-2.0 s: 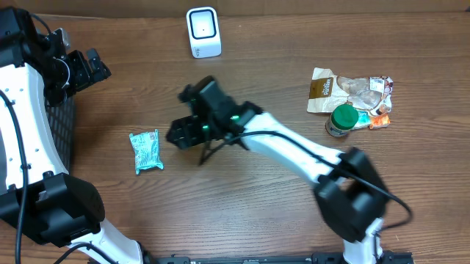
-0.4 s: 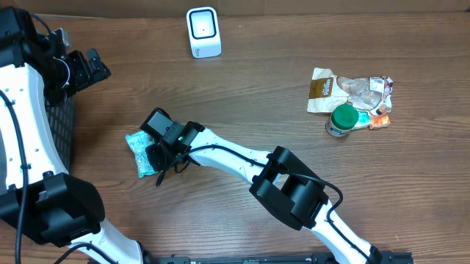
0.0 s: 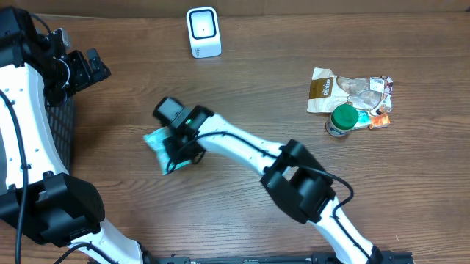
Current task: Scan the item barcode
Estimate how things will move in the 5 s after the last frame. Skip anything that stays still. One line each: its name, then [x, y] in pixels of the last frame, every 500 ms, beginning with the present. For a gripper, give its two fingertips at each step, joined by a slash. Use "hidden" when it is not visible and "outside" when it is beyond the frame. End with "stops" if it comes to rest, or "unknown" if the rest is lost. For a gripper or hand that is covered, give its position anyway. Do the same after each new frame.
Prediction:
teal wipes packet: [167, 150] [218, 117] [220, 117] [221, 114] [222, 111] [222, 111] [222, 111] [222, 111] [217, 113] [223, 115] [235, 90]
robot's right gripper: [182, 155]/[182, 155] [225, 120]/[233, 116] [196, 116]/[203, 113] [211, 134]/[218, 134] [236, 126]/[242, 125] [253, 85]/[270, 86] [248, 99]/[264, 101] [237, 105]/[250, 107] [225, 111]/[231, 113] [235, 114]/[235, 114] [249, 88]/[249, 88]

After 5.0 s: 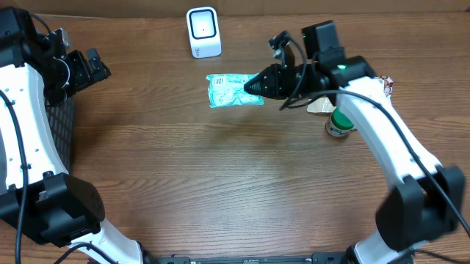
teal wipes packet: [235, 90] [238, 93] [241, 96] [238, 84] [227, 24] [216, 6] [218, 4] [216, 2] [214, 2] [217, 0] [262, 21]
robot's right gripper: [249, 88]/[249, 88] [254, 95]/[254, 95] [256, 94]/[256, 94] [255, 88]/[255, 88] [249, 25]/[249, 24] [229, 5]/[229, 5] [222, 5]/[222, 5] [220, 6]/[220, 6] [219, 6]/[219, 6] [219, 5]/[219, 5] outside

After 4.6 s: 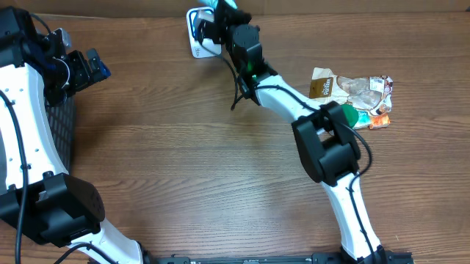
teal wipes packet: [217, 0] [273, 27] [328, 54] [358, 80] [368, 102] [366, 117] stops
robot's right gripper: outside outside [350, 64]/[350, 64] [374, 89]/[374, 89] [386, 109]/[387, 109] [367, 96]/[383, 125] [360, 85]/[385, 106] [352, 137]/[388, 140] [356, 130]/[398, 128] [340, 138]/[383, 128] [323, 153]/[361, 142]

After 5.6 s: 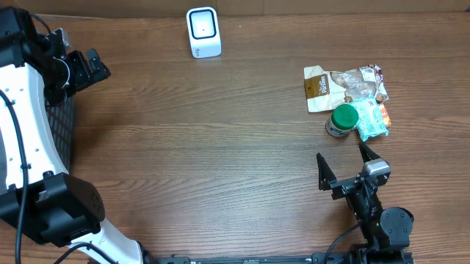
robot's left gripper: [76, 91]/[109, 73] [76, 91]/[109, 73] [76, 91]/[109, 73] [83, 83]/[118, 68] [108, 70]/[153, 65] [92, 65]/[144, 64] [121, 92]/[168, 104] [133, 136]/[176, 150] [137, 147]/[177, 159] stops

